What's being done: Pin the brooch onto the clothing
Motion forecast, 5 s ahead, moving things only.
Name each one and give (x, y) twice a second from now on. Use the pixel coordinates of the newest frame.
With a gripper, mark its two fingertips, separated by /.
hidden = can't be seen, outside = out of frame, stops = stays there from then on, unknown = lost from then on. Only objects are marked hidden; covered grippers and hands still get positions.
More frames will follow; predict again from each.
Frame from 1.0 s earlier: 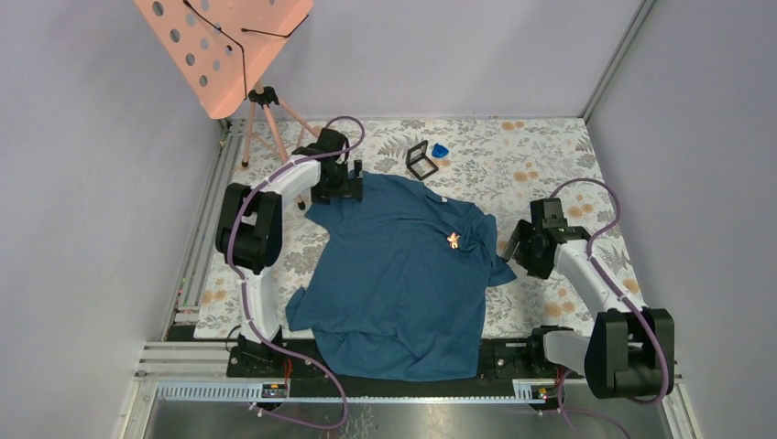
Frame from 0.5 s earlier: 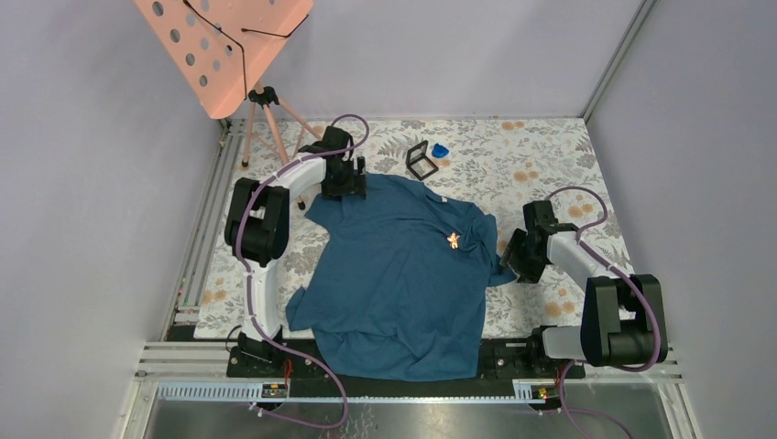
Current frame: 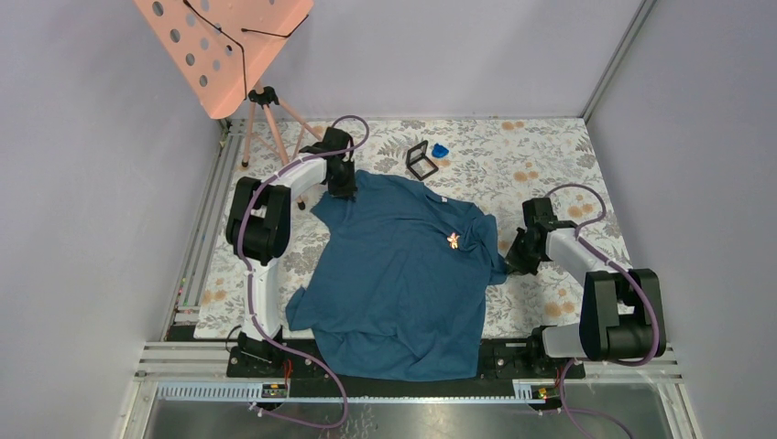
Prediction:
blue t-shirt: (402, 276) (410, 272) (415, 263) stops
leaf-shaped brooch: (454, 240) (452, 234) (471, 214) stops
robot's left gripper: (353, 199)/(353, 198) (343, 196)/(343, 196) (338, 194)/(339, 194) (321, 192)/(350, 185) (344, 176)/(377, 175) (392, 265)/(422, 272) (409, 305)/(431, 317) (418, 320)/(421, 322) (415, 322)/(430, 329) (396, 270)/(429, 281) (318, 211)/(354, 209)
robot's right gripper: (509, 271)/(509, 271) (558, 229)/(558, 229) (576, 232)/(576, 232) (566, 211)/(588, 228) (495, 184)/(519, 193) (456, 172)/(478, 175) (458, 174)/(471, 175) (465, 176)/(465, 176) (465, 171)/(468, 171) (466, 180)/(496, 183) (518, 215)/(552, 223)

